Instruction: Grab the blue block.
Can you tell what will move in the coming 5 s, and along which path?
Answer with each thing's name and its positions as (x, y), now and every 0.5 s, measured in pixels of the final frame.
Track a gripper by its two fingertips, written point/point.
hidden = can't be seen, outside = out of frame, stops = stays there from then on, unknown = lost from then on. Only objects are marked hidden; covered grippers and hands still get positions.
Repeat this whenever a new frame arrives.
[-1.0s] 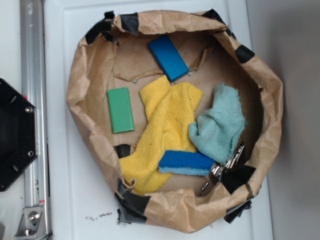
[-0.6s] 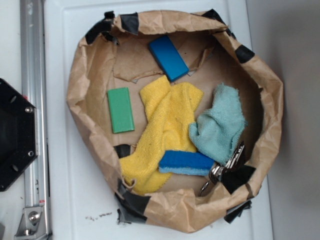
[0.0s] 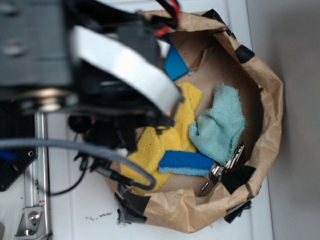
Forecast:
robot gripper: (126, 136)/(153, 101) (138, 108)/(168, 80) (147, 91)/(180, 67) (150, 80)/(182, 56) (153, 72)/(183, 50) (157, 65)/(182, 48) (162, 63)/(179, 48) (165, 65)/(177, 48) (169, 71)/(175, 55) (165, 86)/(180, 57) (154, 79)/(182, 53)

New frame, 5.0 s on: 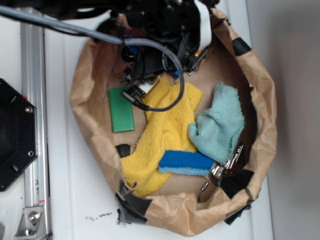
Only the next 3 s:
blue block: (169, 57) (169, 57) (172, 56) (174, 54) (175, 53) (175, 51) (170, 68)
robot gripper: (154, 79)/(182, 53) (160, 72)/(185, 47) (166, 67)/(185, 44) (169, 65)/(184, 44) (171, 62)/(183, 44) (172, 61)/(181, 42) (171, 80)/(176, 58)

